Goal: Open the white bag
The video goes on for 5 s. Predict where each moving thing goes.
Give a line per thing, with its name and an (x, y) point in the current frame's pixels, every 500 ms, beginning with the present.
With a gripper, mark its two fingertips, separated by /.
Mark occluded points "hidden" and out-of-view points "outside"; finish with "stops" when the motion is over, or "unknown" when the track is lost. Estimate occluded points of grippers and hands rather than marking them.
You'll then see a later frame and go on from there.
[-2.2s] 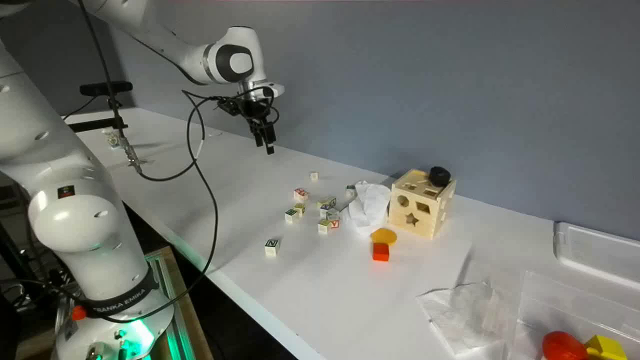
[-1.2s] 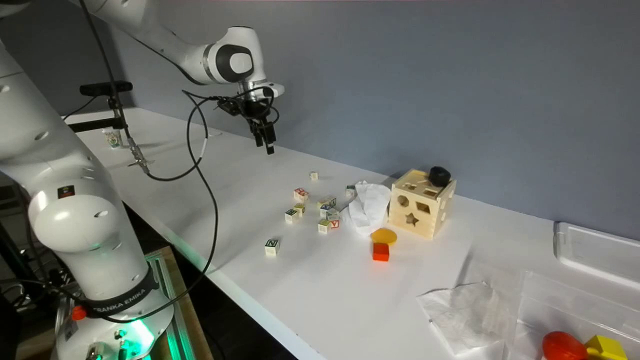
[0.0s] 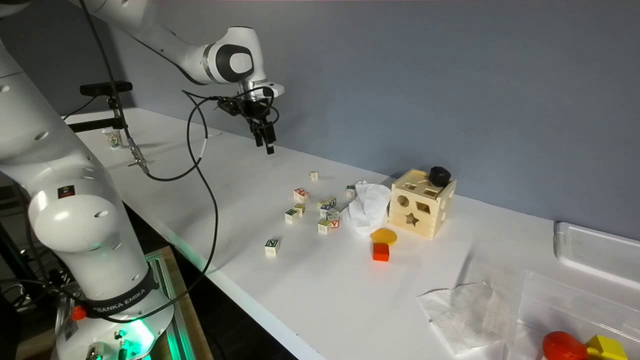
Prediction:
gripper: (272, 153)/(262, 146) (284, 165)/(279, 158) (303, 179)/(307, 172) (321, 188)/(335, 182) (336, 199)/(353, 190) (337, 198)/(354, 190) (344, 194)/(360, 185) (359, 192)/(373, 181) (364, 194)/(375, 183) (367, 193)/(374, 186) (371, 188)/(372, 187)

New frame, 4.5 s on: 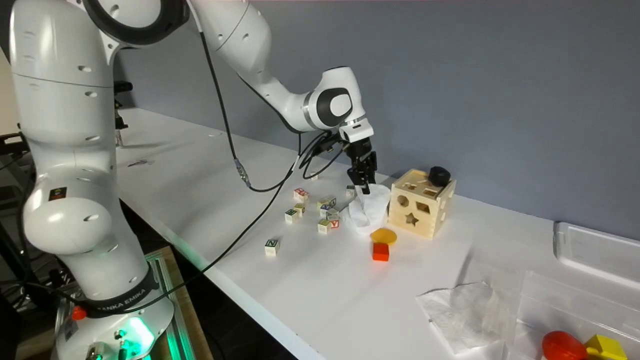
gripper: (367, 193)/(374, 186) (371, 187)/(371, 187) (362, 181)/(362, 181) (349, 193)/(349, 193) (340, 216)/(340, 215) (341, 229)/(346, 224) (341, 211)/(350, 198) (341, 207)/(343, 203) (341, 216)/(341, 215) (360, 217)/(360, 216) (376, 211)/(377, 211)

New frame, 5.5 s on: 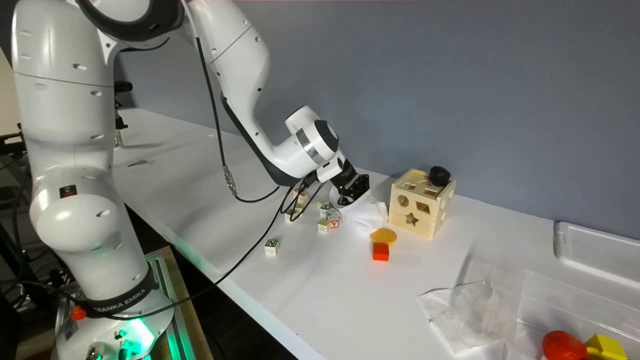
gripper: (369, 209)/(369, 209) (364, 215)/(368, 210) (362, 219)/(374, 203) (365, 217)/(380, 196) (364, 214)/(376, 194) (369, 205)/(374, 196) (361, 193)/(362, 193) (354, 174)/(355, 174) (327, 169)/(327, 169) (322, 148)/(323, 148) (355, 117)/(350, 121)

